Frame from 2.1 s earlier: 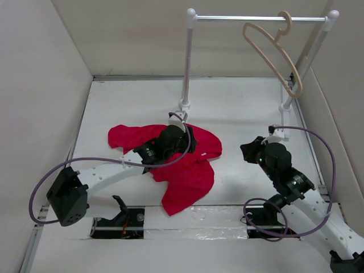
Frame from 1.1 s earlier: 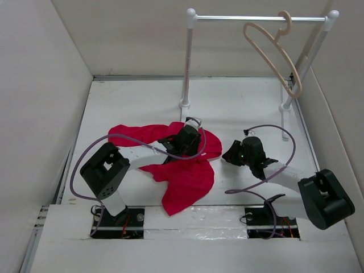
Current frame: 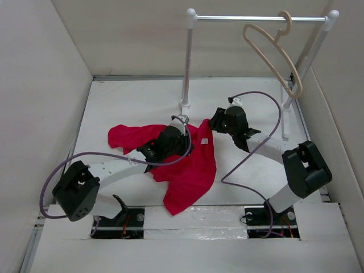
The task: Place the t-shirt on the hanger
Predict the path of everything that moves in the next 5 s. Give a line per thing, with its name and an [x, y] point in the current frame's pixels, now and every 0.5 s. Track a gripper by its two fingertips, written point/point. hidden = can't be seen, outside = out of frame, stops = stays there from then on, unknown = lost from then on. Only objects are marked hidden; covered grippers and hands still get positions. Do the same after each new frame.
beige plastic hanger: [275, 54] [275, 54] [275, 54] [275, 54] [275, 54] [275, 54] [275, 54] [275, 54] [274, 58] [270, 67] [236, 115]
robot's left gripper: [190, 145]/[193, 146] [195, 137]/[201, 138] [207, 137]/[214, 141] [206, 138]/[207, 139] [204, 130]/[205, 131] [197, 125]/[198, 125] [197, 130]/[198, 131] [199, 132]/[200, 132] [199, 132]/[200, 133] [199, 128]/[200, 128] [183, 109]/[184, 109]
robot's right gripper: [209, 122]/[216, 123] [221, 131]/[221, 131] [228, 134]/[231, 135] [230, 139]/[233, 139] [230, 141]/[230, 141] [211, 134]/[211, 134] [276, 36]/[294, 39] [273, 60]/[288, 61] [275, 60]/[275, 60] [281, 65]/[281, 65] [243, 124]/[243, 124]

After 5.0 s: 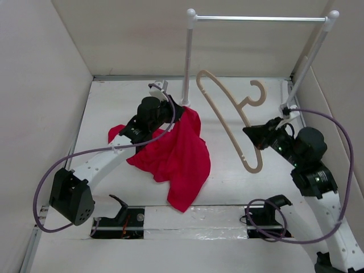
red t-shirt: [168, 154] [166, 148] [164, 147] [164, 142] [153, 131] [158, 130] [162, 118] [162, 115] [166, 117] [167, 119] [166, 121]
beige plastic hanger: [234, 118] [226, 150] [221, 155] [210, 140] [196, 130] [186, 117] [176, 96] [174, 92] [180, 96] [179, 101] [175, 104]
robot's left gripper: [183, 109]/[184, 108] [181, 100]/[182, 100] [180, 100]/[182, 100] [174, 100]/[176, 100] [157, 85]/[158, 85] [168, 102]/[169, 102] [179, 113]/[180, 113] [174, 115]/[180, 118] [169, 98]/[175, 99] [170, 88]/[180, 84] [176, 84]/[184, 80]
robot's right gripper: [243, 127]/[243, 127] [236, 155]/[236, 155] [232, 161]/[232, 161] [222, 144]/[222, 144] [210, 137]/[210, 137] [194, 126]/[194, 126] [186, 104]/[186, 104] [184, 102]/[184, 102] [190, 108]/[190, 108] [189, 112]/[189, 112] [183, 118]/[183, 118]

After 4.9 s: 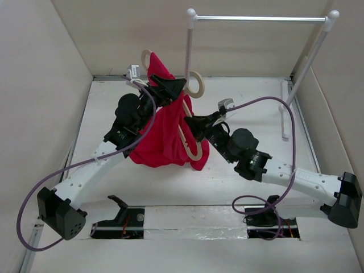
red t-shirt: [166, 121] [164, 121] [157, 122] [154, 122] [155, 122] [155, 121] [158, 118] [161, 121] [166, 145] [167, 151] [168, 155]
beige plastic hanger: [176, 105] [172, 104] [163, 105] [159, 105] [160, 106] [159, 103] [158, 92] [159, 90] [160, 116] [162, 125] [163, 132]
robot's left gripper: [175, 84]/[184, 79] [178, 85]/[180, 84] [165, 87]/[167, 86] [166, 89]/[168, 88] [167, 90]/[169, 89] [165, 87]/[167, 86] [164, 71]/[166, 70] [165, 64]/[167, 63] [164, 101]/[166, 100] [166, 115]/[168, 113] [168, 116]/[170, 115]
robot's right gripper: [184, 117]/[184, 117] [181, 122]/[181, 122] [195, 131]/[196, 131] [185, 149]/[191, 143] [183, 145]/[185, 144] [189, 153]/[189, 153] [192, 180]/[192, 180] [194, 189]/[194, 189] [186, 180]/[194, 171] [173, 154]/[185, 142] [164, 139]/[171, 134]

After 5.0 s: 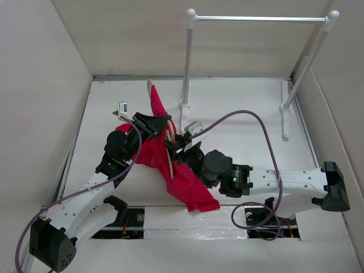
red t-shirt: [168, 155] [169, 153] [169, 150] [169, 151] [169, 151] [175, 142] [183, 132] [193, 141] [225, 117] [238, 106] [251, 99]
beige plastic hanger: [163, 133] [171, 128] [178, 124] [178, 125] [177, 125] [190, 119] [205, 112] [209, 116] [252, 82] [273, 65] [288, 58]
robot's left gripper: [168, 116]/[170, 115] [168, 117]/[169, 115] [158, 109]/[166, 106] [164, 113]/[171, 113] [168, 111]/[169, 110] [154, 93]/[155, 92] [148, 59]/[150, 58] [137, 68]/[147, 64] [147, 110]/[150, 110] [145, 130]/[150, 131] [147, 129]/[152, 130]
robot's right gripper: [164, 139]/[171, 134] [171, 130]/[172, 130] [186, 116]/[186, 116] [187, 114]/[187, 114] [186, 115]/[187, 115] [204, 118]/[204, 118] [228, 96]/[228, 96] [219, 96]/[219, 96] [268, 55]/[268, 55] [287, 37]/[287, 37] [303, 25]/[303, 25]

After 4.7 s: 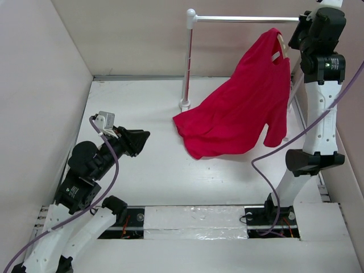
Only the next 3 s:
red t-shirt: [243, 104] [258, 94] [263, 85] [263, 82] [267, 84] [270, 85] [270, 85]
beige plastic hanger: [282, 60] [293, 55] [295, 48] [295, 49] [294, 52] stops
robot's left gripper: [145, 130]/[150, 131] [149, 128]/[154, 129] [152, 128]/[157, 129] [152, 129]/[157, 129] [152, 129]/[156, 130] [151, 129]/[156, 130] [131, 116]/[144, 120]
robot's right gripper: [298, 32]/[298, 32] [309, 24]/[309, 24] [309, 21]/[309, 21] [311, 24]/[311, 24] [310, 22]/[319, 26] [313, 20]/[336, 31] [282, 93]/[300, 80]

